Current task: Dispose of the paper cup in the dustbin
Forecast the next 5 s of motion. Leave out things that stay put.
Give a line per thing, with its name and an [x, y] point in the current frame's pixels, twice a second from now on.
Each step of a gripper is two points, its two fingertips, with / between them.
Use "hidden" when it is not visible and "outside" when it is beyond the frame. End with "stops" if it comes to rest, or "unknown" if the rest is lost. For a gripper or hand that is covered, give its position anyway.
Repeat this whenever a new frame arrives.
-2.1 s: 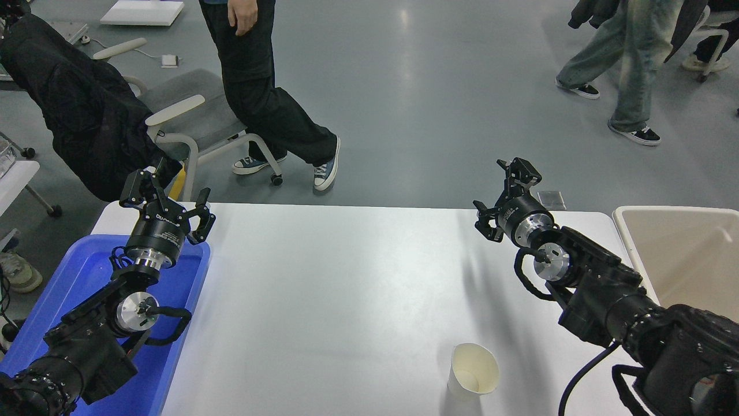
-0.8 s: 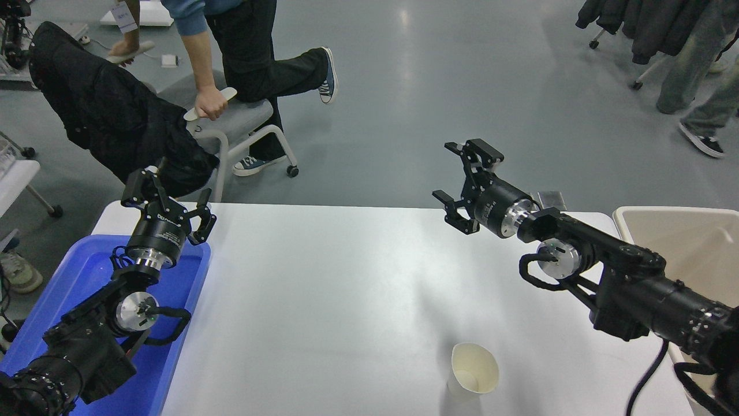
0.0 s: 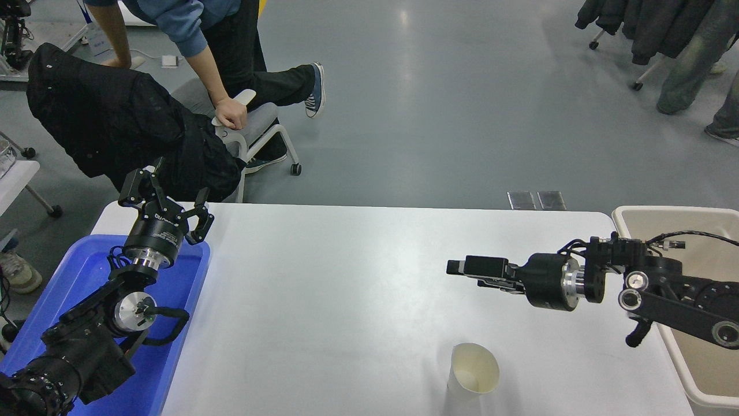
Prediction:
white paper cup: [472, 374] [472, 374] [472, 374] [472, 374] [472, 374] [472, 375] [469, 376] [474, 370] [508, 347] [555, 299] [619, 233]
robot's right gripper: [442, 261]/[469, 275] [479, 317]/[509, 316] [487, 352]/[517, 348] [472, 359]/[502, 356] [458, 365]/[486, 362] [458, 364]/[475, 362] [470, 363]/[473, 363] [485, 360]/[485, 360] [516, 340]/[516, 340] [568, 288]/[568, 288] [644, 212]/[644, 212]

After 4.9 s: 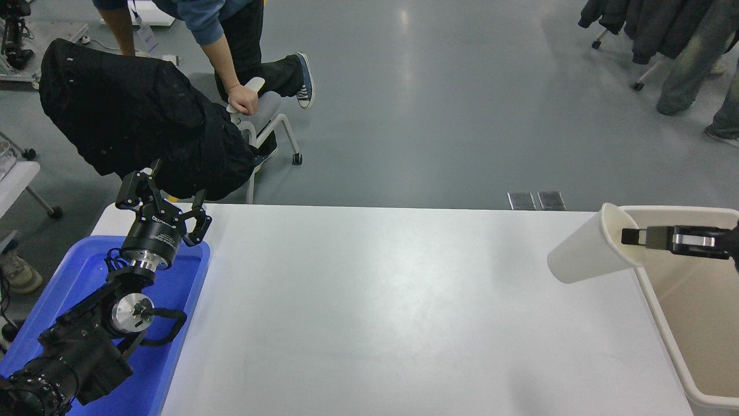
white paper cup: [597, 246] [715, 186] [736, 233] [731, 298] [723, 340] [718, 350] hidden hidden hidden hidden hidden
robot's right gripper: [626, 225]/[626, 225] outside outside outside outside outside outside outside outside/[708, 211] [610, 116]/[579, 159] [536, 128]/[511, 170]

